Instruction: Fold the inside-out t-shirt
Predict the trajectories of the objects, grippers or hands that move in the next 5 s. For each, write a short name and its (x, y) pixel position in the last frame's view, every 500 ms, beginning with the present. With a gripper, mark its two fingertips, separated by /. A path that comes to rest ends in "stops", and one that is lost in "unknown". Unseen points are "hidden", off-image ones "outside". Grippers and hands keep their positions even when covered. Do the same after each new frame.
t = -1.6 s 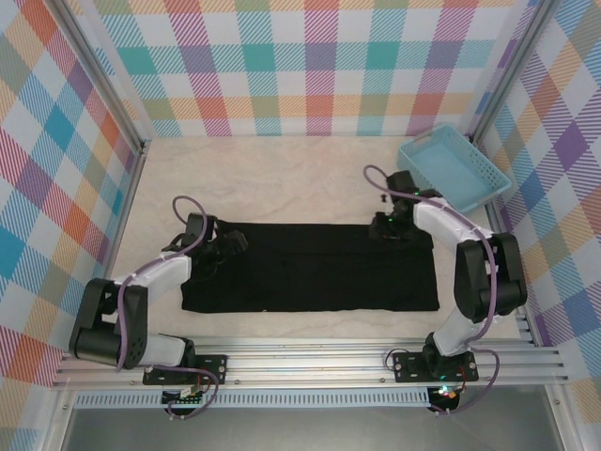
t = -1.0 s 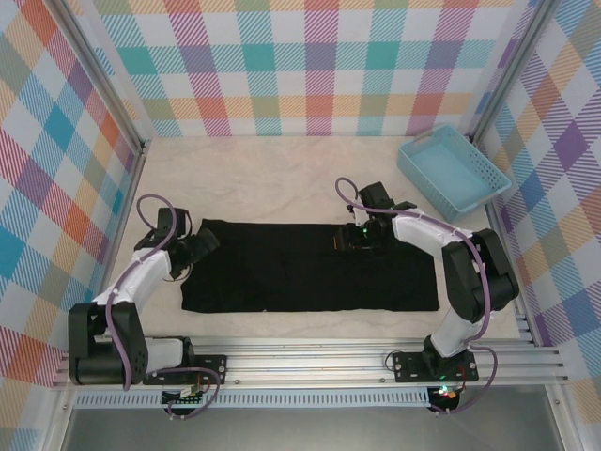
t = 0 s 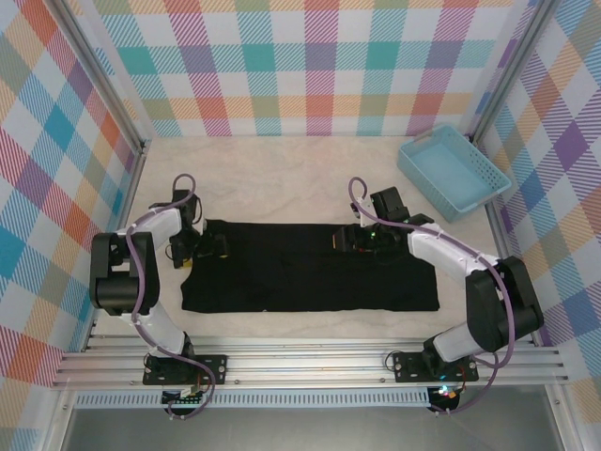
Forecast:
black t-shirt with floral print: (310, 267) (311, 267) (311, 267) (304, 265) (284, 262) (264, 259) (267, 257) (286, 256) (289, 256) (297, 255) (300, 255)
left gripper: (222, 241)/(224, 257) (220, 246)/(222, 258) (218, 252)/(219, 259) (219, 250)/(220, 254) (223, 236)/(224, 240) (228, 222)/(229, 227) (269, 220)/(269, 225) (302, 226)/(303, 231) (301, 225)/(302, 230) (321, 230)/(322, 235) (339, 219)/(339, 232)
right gripper: (334, 233)/(335, 250) (333, 235)/(334, 251) (331, 237)/(332, 253) (332, 237)/(333, 253) (336, 235)/(337, 251) (340, 232)/(341, 249) (344, 231)/(344, 248) (343, 231)/(343, 248) (339, 233)/(340, 249) (347, 232)/(348, 248) (354, 232)/(354, 249)

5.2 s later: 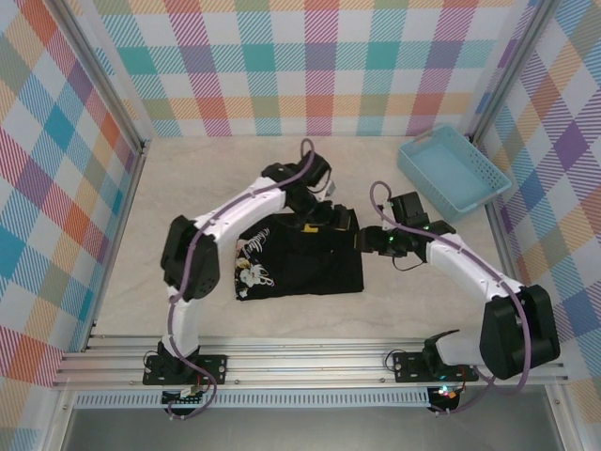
black t-shirt with floral print: (300, 255) (300, 255) (300, 255) (301, 254) (309, 253) (309, 253) (313, 251) (324, 251) (332, 256) (331, 257) (326, 260)
left gripper: (347, 210)/(346, 229) (280, 218)/(281, 236) (267, 220)/(269, 238) (258, 222)/(261, 240) (271, 227)/(271, 245) (313, 248)/(306, 267) (328, 250)/(320, 268) (351, 262)/(341, 278) (361, 267)/(350, 283) (310, 221)/(307, 240) (305, 219)/(302, 238)
right gripper: (357, 232)/(356, 250) (317, 236)/(325, 254) (320, 227)/(329, 244) (327, 217)/(337, 232) (342, 206)/(350, 220) (338, 216)/(340, 232) (353, 206)/(355, 222) (360, 200)/(361, 216) (366, 213)/(366, 230) (373, 249)/(368, 266) (366, 234)/(362, 250)

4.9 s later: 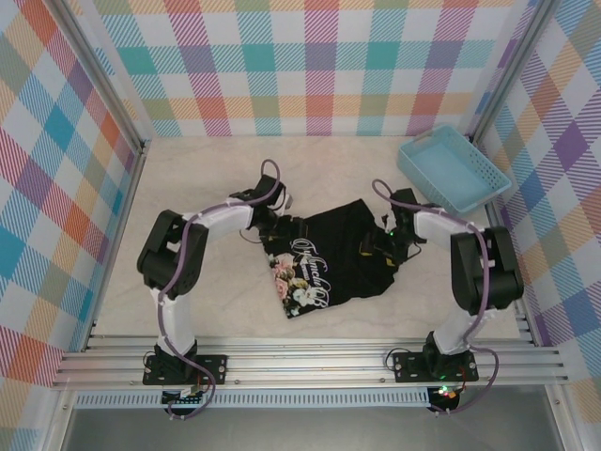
black t-shirt with floral print: (328, 258) (321, 267) (318, 271) (318, 271) (316, 266) (314, 255) (314, 251) stops
left gripper: (304, 223)/(301, 241) (307, 204)/(305, 223) (316, 199)/(312, 215) (321, 203)/(317, 211) (312, 196)/(310, 199) (305, 188)/(303, 191) (293, 182)/(292, 194) (290, 190)/(290, 206) (295, 206)/(294, 222) (288, 212)/(288, 227) (280, 215)/(280, 230)
right gripper: (364, 238)/(361, 254) (372, 221)/(367, 236) (375, 226)/(370, 240) (376, 236)/(373, 245) (375, 232)/(374, 237) (370, 217)/(369, 221) (369, 200)/(367, 210) (359, 194)/(357, 209) (344, 192)/(343, 207) (342, 179)/(341, 194) (337, 188)/(336, 204)

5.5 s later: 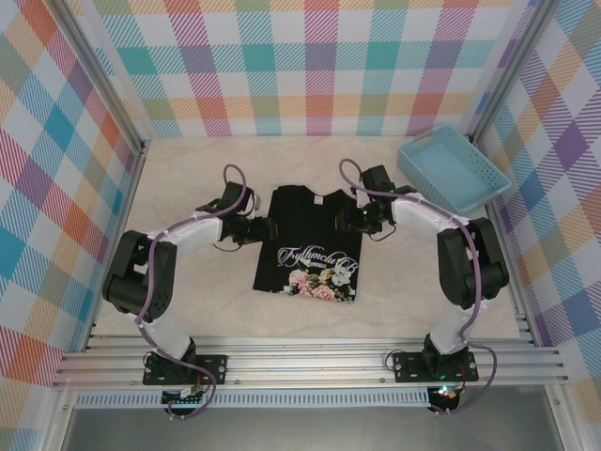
black t-shirt with floral print: (309, 246) (314, 248) (316, 249) (316, 249) (316, 248) (315, 223) (314, 186) (324, 219) (331, 221) (307, 159) (316, 186)
left gripper: (276, 222)/(276, 239) (274, 219)/(277, 236) (278, 204)/(282, 220) (284, 193)/(286, 206) (284, 198)/(284, 205) (282, 175)/(282, 179) (277, 150)/(277, 154) (286, 206)/(286, 210) (304, 204)/(304, 209) (264, 112)/(265, 116) (273, 165)/(273, 170)
right gripper: (337, 214)/(336, 230) (341, 193)/(340, 209) (339, 187)/(338, 202) (331, 191)/(332, 205) (332, 196)/(333, 204) (335, 175)/(335, 179) (339, 151)/(339, 155) (349, 199)/(349, 204) (356, 196)/(356, 201) (347, 122)/(346, 127) (345, 164)/(345, 168)

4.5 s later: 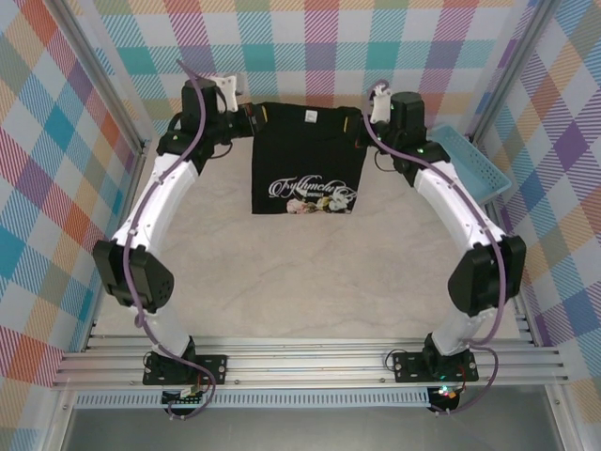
black t-shirt with floral print: (307, 159) (316, 186) (332, 229) (335, 231) (337, 233) (339, 235) (339, 234) (338, 233) (338, 233) (343, 234) (308, 219)
left gripper: (264, 112)/(265, 116) (273, 165)/(273, 170) (292, 213)/(292, 218) (293, 211)/(294, 220) (295, 210)/(296, 221) (301, 210)/(301, 225) (321, 220)/(319, 237) (327, 228)/(323, 245) (303, 210)/(303, 227) (313, 219)/(313, 228) (280, 207)/(280, 213)
right gripper: (347, 122)/(346, 127) (345, 164)/(345, 168) (354, 206)/(354, 212) (356, 205)/(356, 214) (357, 204)/(357, 216) (358, 203)/(358, 218) (355, 204)/(355, 220) (356, 200)/(355, 216) (361, 193)/(360, 210) stops

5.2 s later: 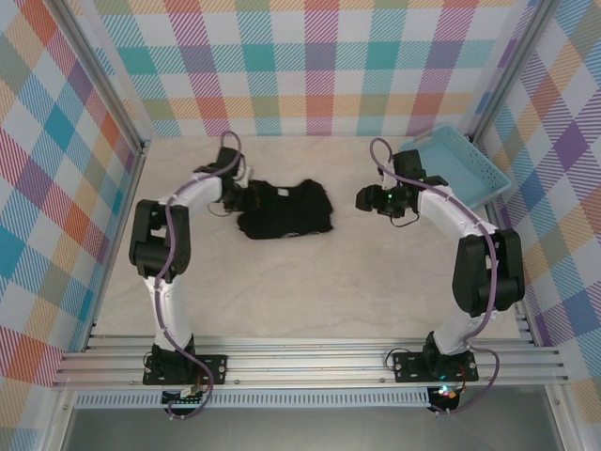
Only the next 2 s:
black t-shirt with floral print: (285, 210) (215, 190) (201, 186) stops
left gripper: (257, 196)/(256, 202) (198, 171)/(198, 176) (193, 182)/(195, 192) (203, 204)/(205, 218) (210, 221)/(214, 240)
right gripper: (360, 192)/(357, 209) (352, 195)/(349, 212) (363, 203)/(361, 220) (378, 212)/(377, 230) (391, 219)/(391, 238)

